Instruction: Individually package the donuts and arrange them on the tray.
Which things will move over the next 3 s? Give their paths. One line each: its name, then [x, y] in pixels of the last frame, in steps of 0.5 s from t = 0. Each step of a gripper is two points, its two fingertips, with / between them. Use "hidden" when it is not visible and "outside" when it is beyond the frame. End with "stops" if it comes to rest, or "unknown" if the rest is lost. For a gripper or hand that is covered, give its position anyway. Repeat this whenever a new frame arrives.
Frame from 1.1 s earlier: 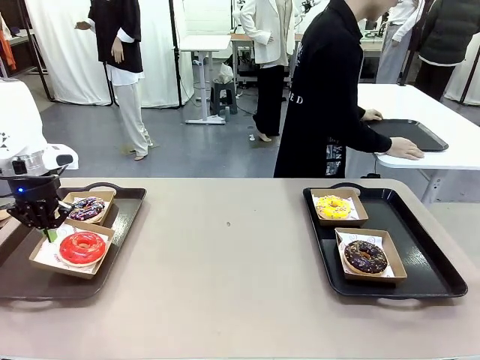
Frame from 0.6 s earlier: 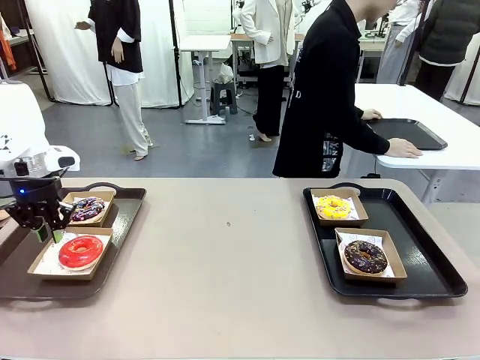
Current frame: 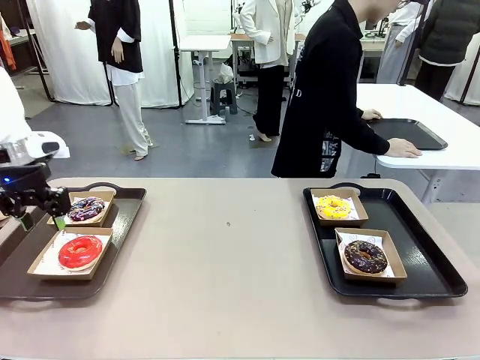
robot's left gripper: [62, 227]/[29, 228] [21, 181]/[3, 197] outside outside outside stops

